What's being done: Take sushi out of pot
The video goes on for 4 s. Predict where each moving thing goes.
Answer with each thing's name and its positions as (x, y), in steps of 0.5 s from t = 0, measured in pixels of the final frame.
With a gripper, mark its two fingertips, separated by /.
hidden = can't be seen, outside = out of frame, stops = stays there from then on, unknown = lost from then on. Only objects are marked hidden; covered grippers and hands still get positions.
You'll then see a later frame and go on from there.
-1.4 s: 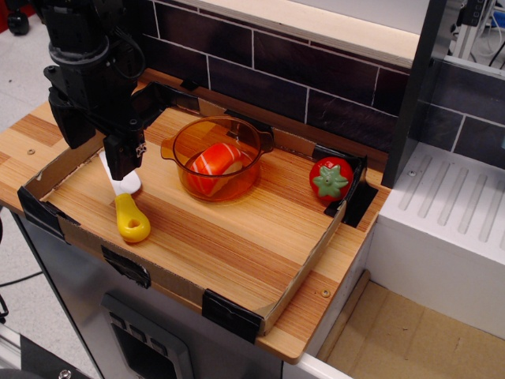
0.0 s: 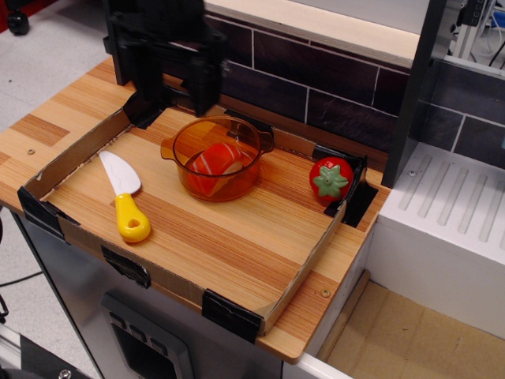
salmon sushi piece: (215, 169) (214, 169) (213, 169) (221, 146) (229, 124) (222, 142) (230, 189) (206, 229) (202, 238)
black robot gripper: (150, 100)/(203, 114) (167, 125)/(219, 139) (184, 149)/(236, 165) (198, 133)/(243, 144) (212, 117)/(251, 124) (204, 133)/(245, 142) (216, 176)/(255, 190) (195, 214)/(231, 235) (172, 222)/(225, 253)

